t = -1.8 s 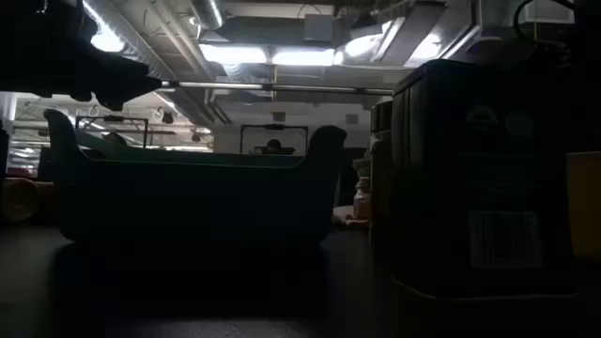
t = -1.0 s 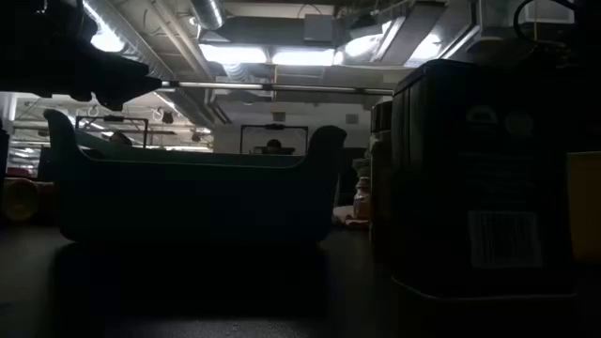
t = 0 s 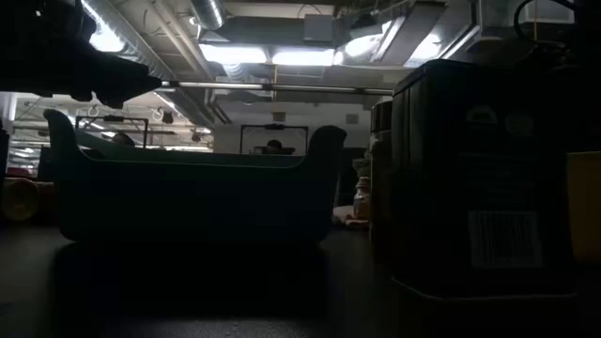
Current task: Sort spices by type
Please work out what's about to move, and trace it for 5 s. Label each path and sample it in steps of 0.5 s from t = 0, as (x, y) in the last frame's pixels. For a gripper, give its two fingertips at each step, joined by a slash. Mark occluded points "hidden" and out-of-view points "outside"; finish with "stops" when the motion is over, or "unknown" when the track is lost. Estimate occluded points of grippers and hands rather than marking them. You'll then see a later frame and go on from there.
robot's right gripper: (464, 131)/(453, 143) (480, 122)/(457, 139) (477, 58)/(455, 91) (456, 23)/(434, 63) (433, 73)/(413, 103) (434, 112)/(406, 132) (439, 134)/(403, 137) (434, 154)/(397, 154) (424, 152)/(399, 152) (420, 128)/(400, 131) (458, 72)/(441, 88)

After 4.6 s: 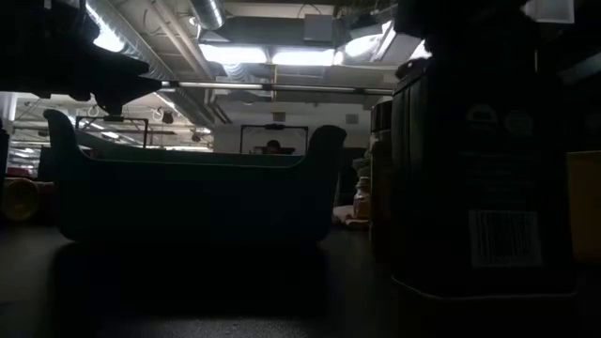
robot's left gripper: (162, 87)/(150, 73) (162, 87)/(150, 73) (162, 86)/(150, 74) (162, 83)/(150, 72) (162, 83)/(150, 71) (162, 83)/(150, 71) (162, 83)/(150, 71) (162, 83)/(150, 71) (162, 82)/(150, 70) (162, 81)/(150, 70) (162, 70)/(151, 56)
robot's right gripper: (424, 113)/(405, 119) (468, 67)/(452, 84) (572, 52)/(555, 69) outside outside outside outside outside outside outside outside/(479, 10)

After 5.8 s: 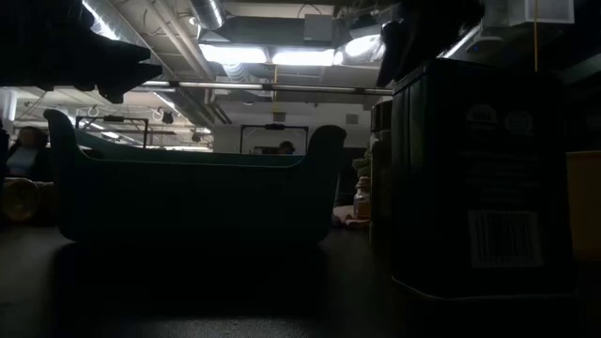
small corked glass jar of orange spice: (363, 199) (363, 199) (363, 199) (363, 199) (363, 198) (360, 189) (352, 158) (365, 124) (409, 81) (467, 59) hidden
robot's left gripper: (162, 71)/(151, 58) (162, 72)/(151, 58) (162, 75)/(151, 63) (162, 75)/(151, 62) (162, 75)/(151, 62) (162, 75)/(151, 62) (162, 75)/(151, 62) (162, 76)/(151, 62) (162, 75)/(151, 62) (162, 59)/(151, 51) (161, 53)/(151, 46)
robot's right gripper: (391, 89)/(376, 90) (380, 152)/(356, 148) (368, 160)/(345, 157) (376, 195)/(347, 191) (369, 198)/(352, 195) (368, 185)/(351, 182) (354, 152)/(339, 151) (364, 120)/(349, 125) (427, 78)/(409, 95) (500, 84)/(483, 92) (537, 156)/(519, 149)

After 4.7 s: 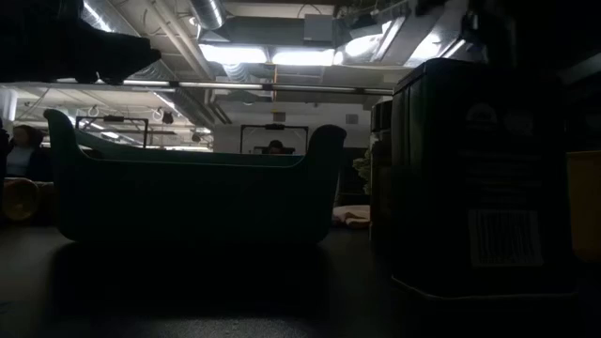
robot's left gripper: (161, 54)/(151, 46) (161, 53)/(151, 46) (161, 53)/(151, 45) (161, 53)/(151, 45) (161, 53)/(151, 44) (161, 53)/(151, 44) (161, 53)/(151, 44) (161, 57)/(151, 45) (162, 61)/(151, 50) (163, 69)/(152, 58) (163, 72)/(153, 60)
robot's right gripper: (522, 109)/(505, 111) (540, 174)/(521, 166) (533, 200)/(514, 190) (531, 200)/(510, 188) (538, 163)/(516, 155) (462, 105)/(447, 97) (333, 106)/(320, 102) (268, 108)/(265, 109) (246, 154)/(247, 156) (241, 173)/(245, 172) (243, 177)/(248, 177)

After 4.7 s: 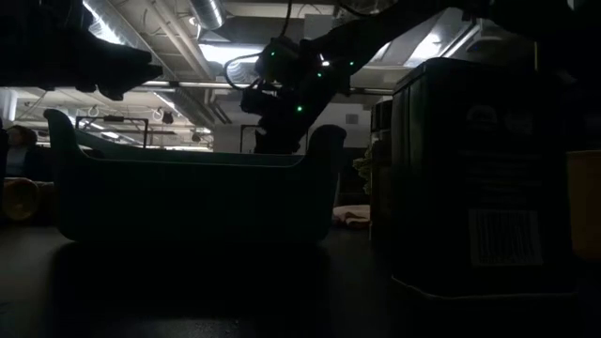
small glass spice jar: hidden hidden hidden hidden hidden (364, 78) (478, 50) (552, 83) (567, 143) hidden hidden
robot's left gripper: (163, 72)/(153, 61) (163, 73)/(153, 60) (163, 82)/(152, 65) (163, 85)/(153, 66) (162, 88)/(152, 70) (162, 91)/(152, 72) (162, 91)/(152, 72) (162, 91)/(152, 72) (162, 91)/(152, 72) (162, 91)/(152, 72) (162, 86)/(153, 65)
robot's right gripper: (242, 174)/(247, 173) (244, 178)/(249, 178) (246, 189)/(251, 189) (243, 195)/(247, 195) (281, 147)/(283, 152) (348, 56)/(349, 73) (483, 11)/(484, 30) (565, 116)/(575, 128) (563, 192)/(575, 198) (560, 192)/(576, 201) (586, 172)/(595, 186)

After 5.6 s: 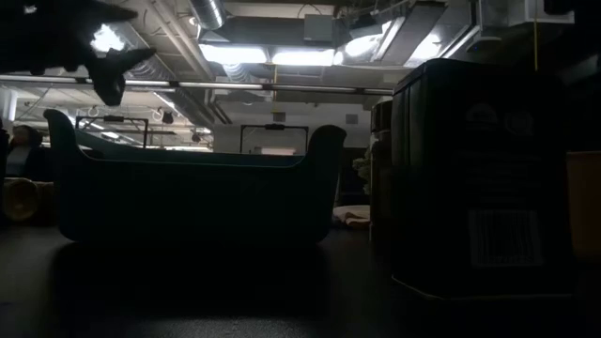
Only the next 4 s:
spice bottle with dark cap: (2, 174) (2, 174) (2, 174) (2, 174) (2, 174) (2, 174) (3, 170) (68, 123) (133, 116)
robot's left gripper: (156, 50)/(138, 17) (168, 6)/outside (75, 47)/(96, 11) outside outside outside outside (63, 110)/(80, 102) (142, 107)/(155, 100)
robot's right gripper: (585, 128)/(581, 150) (562, 60)/(543, 81) (551, 76)/(519, 68) (554, 39)/(513, 38) (556, 39)/(512, 36) (556, 38)/(512, 35) (558, 45)/(514, 39) (547, 19)/(512, 19) (535, 4)/(499, 15)

